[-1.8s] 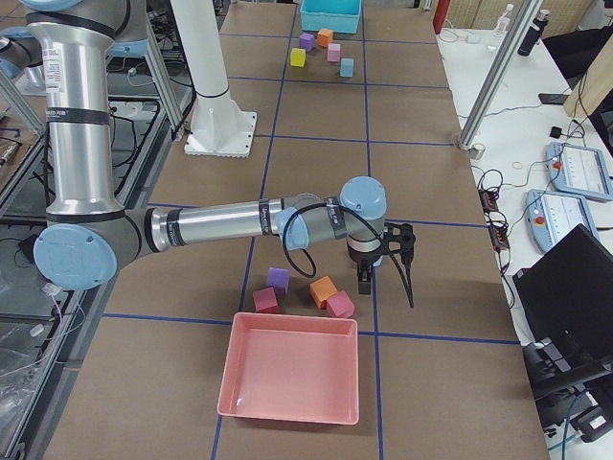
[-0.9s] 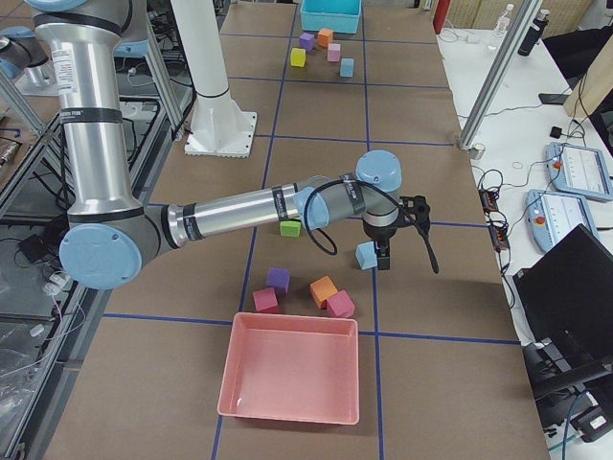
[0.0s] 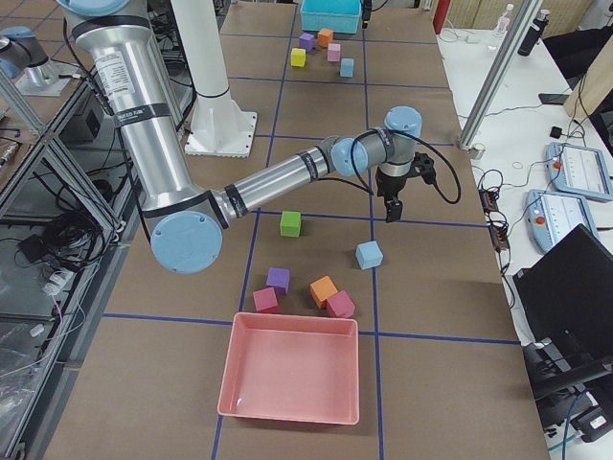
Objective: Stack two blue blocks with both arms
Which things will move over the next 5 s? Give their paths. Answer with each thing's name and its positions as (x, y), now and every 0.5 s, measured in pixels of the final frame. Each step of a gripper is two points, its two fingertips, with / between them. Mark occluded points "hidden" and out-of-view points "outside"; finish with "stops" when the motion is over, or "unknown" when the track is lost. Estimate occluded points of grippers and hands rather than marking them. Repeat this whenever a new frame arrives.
light blue block: (369, 255) (369, 255) (369, 255) (369, 255) (369, 255) (369, 255) (369, 255) (369, 255) (369, 255) (369, 245) (370, 216)
robot's left gripper: (363, 17)/(364, 26) (358, 39)/(358, 48) (357, 52)/(357, 61) (355, 54)/(354, 63) (349, 59)/(349, 68) (347, 62)/(346, 72) (346, 64)/(346, 73) (346, 66)/(345, 73) (346, 67)/(345, 73) (346, 66)/(346, 71) (349, 56)/(349, 61)
robot's right gripper: (381, 197)/(389, 221) (379, 204)/(388, 227) (381, 212)/(391, 235) (379, 219)/(389, 241) (378, 222)/(388, 245) (375, 227)/(385, 250) (375, 231)/(384, 254) (373, 235)/(381, 257) (369, 241)/(377, 262) (367, 246)/(374, 261) (373, 229)/(378, 242)

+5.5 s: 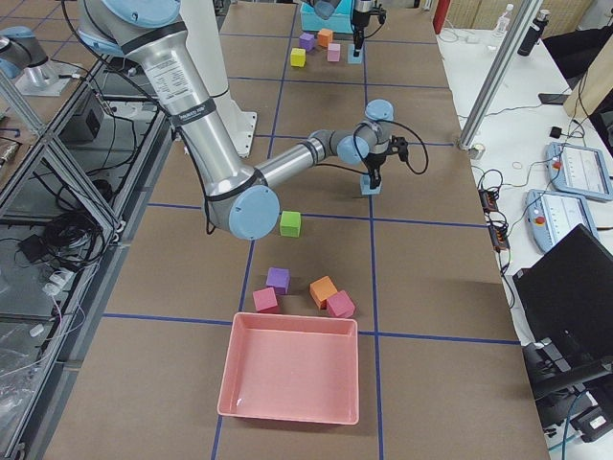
light blue block: (371, 184) (358, 161) (346, 138) (340, 130) (340, 132) (339, 135) (339, 135) (339, 135) (339, 135) hidden hidden
light blue block: (355, 54) hidden hidden hidden hidden hidden hidden hidden (348, 108) (346, 113) (344, 118)
robot's left gripper: (355, 51)/(356, 56) (356, 56)/(358, 62) (354, 60)/(356, 66) (352, 63)/(354, 69) (352, 64)/(354, 70) (352, 64)/(354, 70) (354, 69)/(356, 76) (355, 91)/(356, 99) (347, 109)/(347, 117) (343, 117)/(343, 125) (344, 118)/(344, 125)
robot's right gripper: (370, 174)/(372, 185) (356, 139)/(356, 149) (342, 126)/(342, 135) (343, 122)/(342, 131) (341, 127)/(341, 136) (341, 123)/(341, 137) (355, 119)/(355, 135) (380, 142)/(383, 159) (387, 161)/(392, 179) (387, 167)/(392, 186) (387, 168)/(392, 187)

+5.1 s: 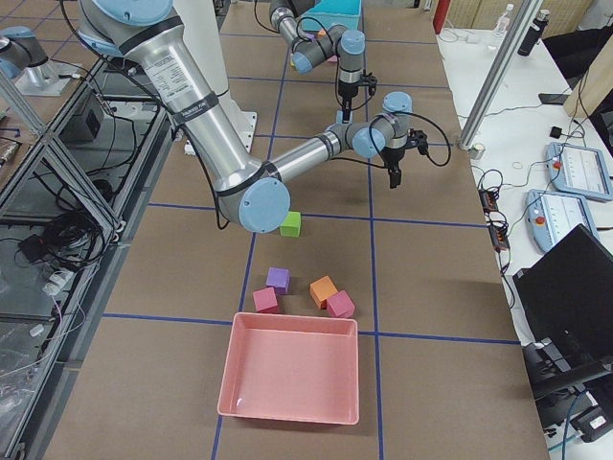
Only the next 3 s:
robot's left gripper: (345, 116)/(344, 126) (345, 112)/(345, 125) (353, 96)/(354, 107) (370, 45)/(367, 54) (366, 8)/(363, 16) (346, 3)/(342, 10) (341, 2)/(338, 9)
robot's right gripper: (387, 168)/(392, 186) (387, 167)/(394, 186) (394, 177)/(401, 199) (398, 214)/(402, 242) (371, 247)/(370, 278) (358, 257)/(356, 289) (355, 259)/(352, 290)

